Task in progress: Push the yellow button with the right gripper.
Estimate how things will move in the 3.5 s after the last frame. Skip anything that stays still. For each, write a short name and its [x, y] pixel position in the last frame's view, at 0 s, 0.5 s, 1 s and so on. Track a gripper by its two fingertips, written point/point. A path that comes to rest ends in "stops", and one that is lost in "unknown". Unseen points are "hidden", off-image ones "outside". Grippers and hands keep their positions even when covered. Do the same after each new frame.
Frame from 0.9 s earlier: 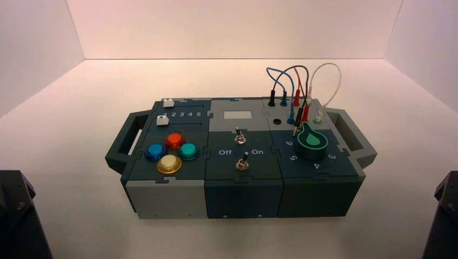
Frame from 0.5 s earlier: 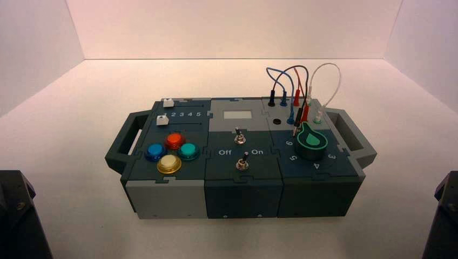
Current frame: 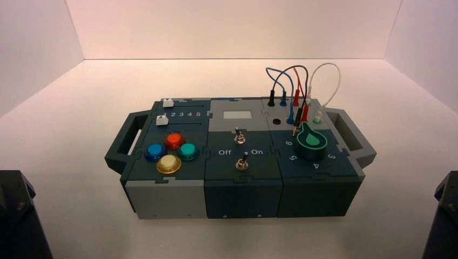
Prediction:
robot's left gripper: outside outside outside [55, 6]/[55, 6] [59, 11]/[59, 11] stops
robot's right gripper: outside outside [284, 53]/[284, 53] [203, 104]/[203, 104] [174, 140]/[175, 140] [167, 155]/[167, 154] [170, 167]/[170, 167] [171, 161]/[171, 161]

